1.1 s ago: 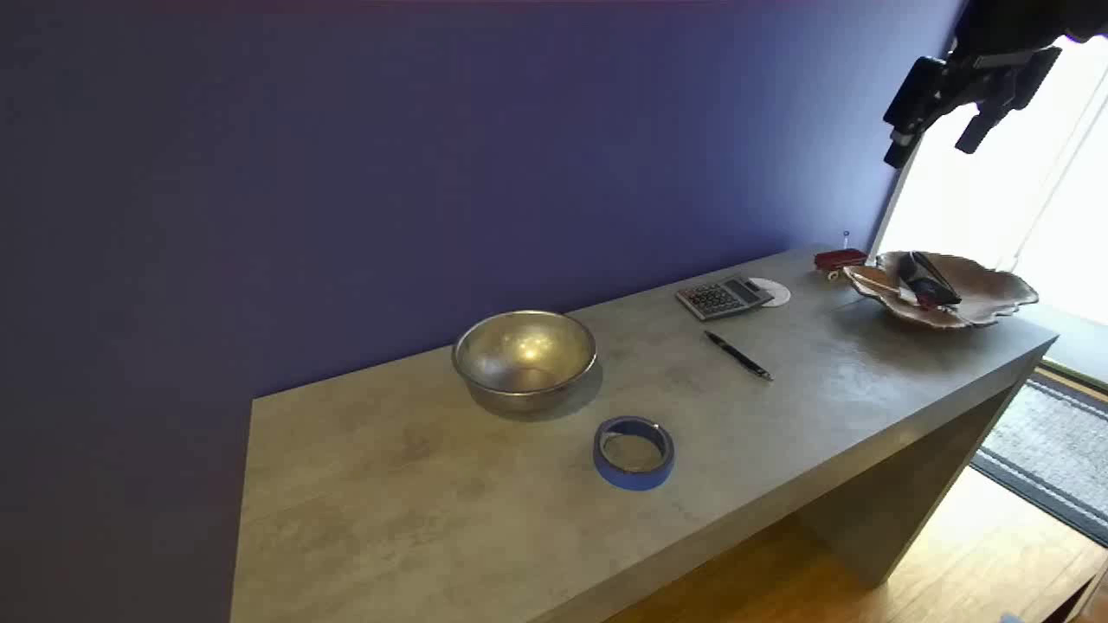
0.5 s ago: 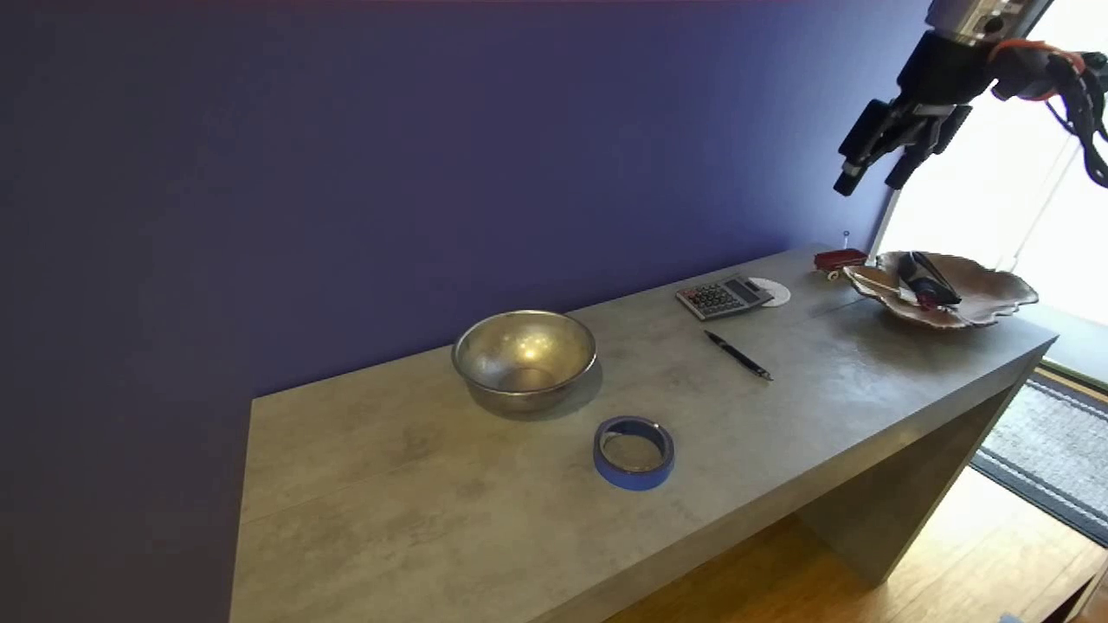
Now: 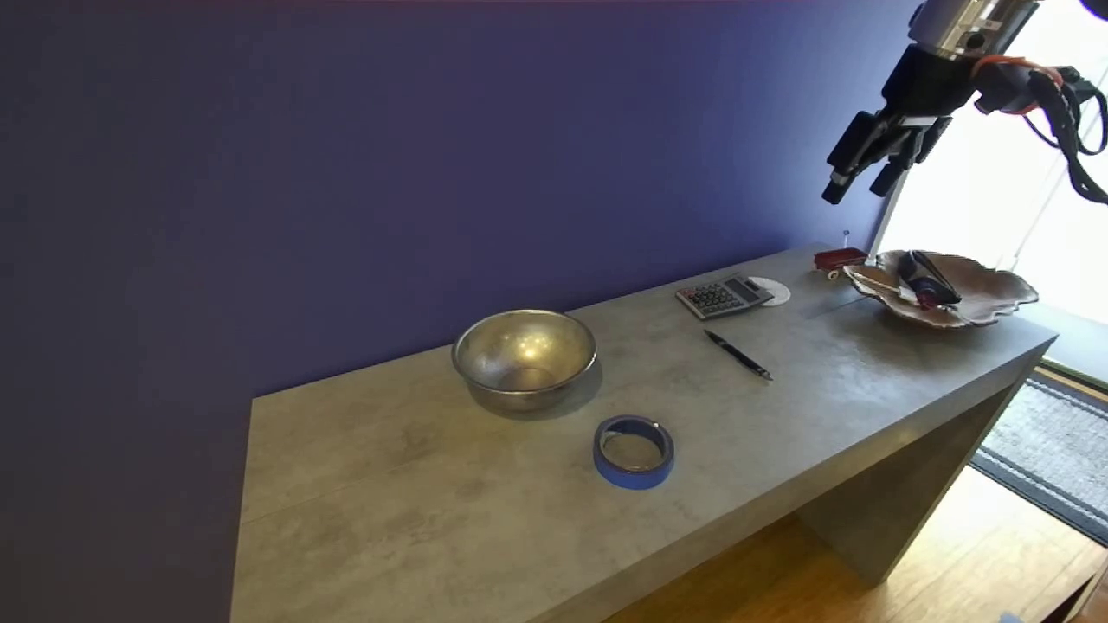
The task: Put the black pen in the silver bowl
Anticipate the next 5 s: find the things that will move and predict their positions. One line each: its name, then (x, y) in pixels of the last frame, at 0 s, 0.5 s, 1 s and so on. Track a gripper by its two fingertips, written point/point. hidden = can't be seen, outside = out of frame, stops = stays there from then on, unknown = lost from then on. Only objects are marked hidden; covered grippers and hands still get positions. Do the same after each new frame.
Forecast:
black pen: (737, 355) (737, 355) (737, 355) (737, 355) (737, 355) (737, 355) (737, 355) (737, 355) (737, 355) (726, 343) (692, 307)
gripper: (872, 195)/(828, 202) (802, 245)/(769, 251) (742, 270)/(713, 273) (777, 316)/(730, 319) (791, 333)/(740, 338) (798, 322)/(749, 336) (793, 320)/(744, 334) (774, 334)/(725, 343) (761, 352)/(719, 362) (747, 355)/(726, 362) (736, 356)/(730, 358)

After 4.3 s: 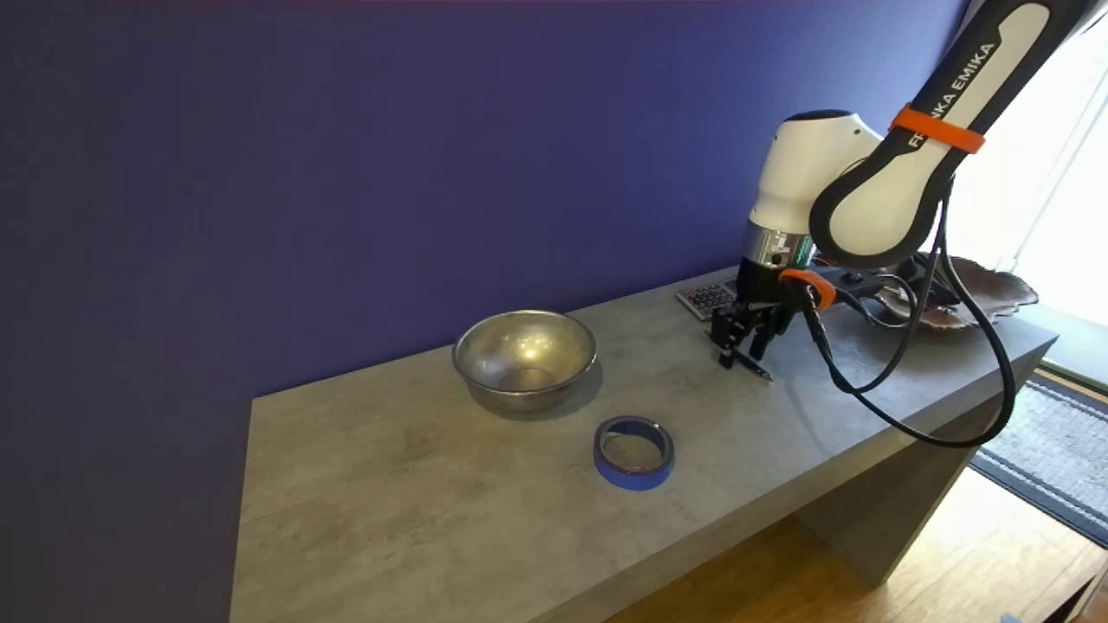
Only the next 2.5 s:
black pen: (737, 355) (703, 319) (669, 284) (616, 277) (553, 326) (519, 351)
gripper: (753, 357)/(724, 365) (738, 357)/(731, 360) (704, 316)/(698, 317) (601, 281)/(595, 281) (546, 324)/(540, 326) (550, 332)/(525, 343)

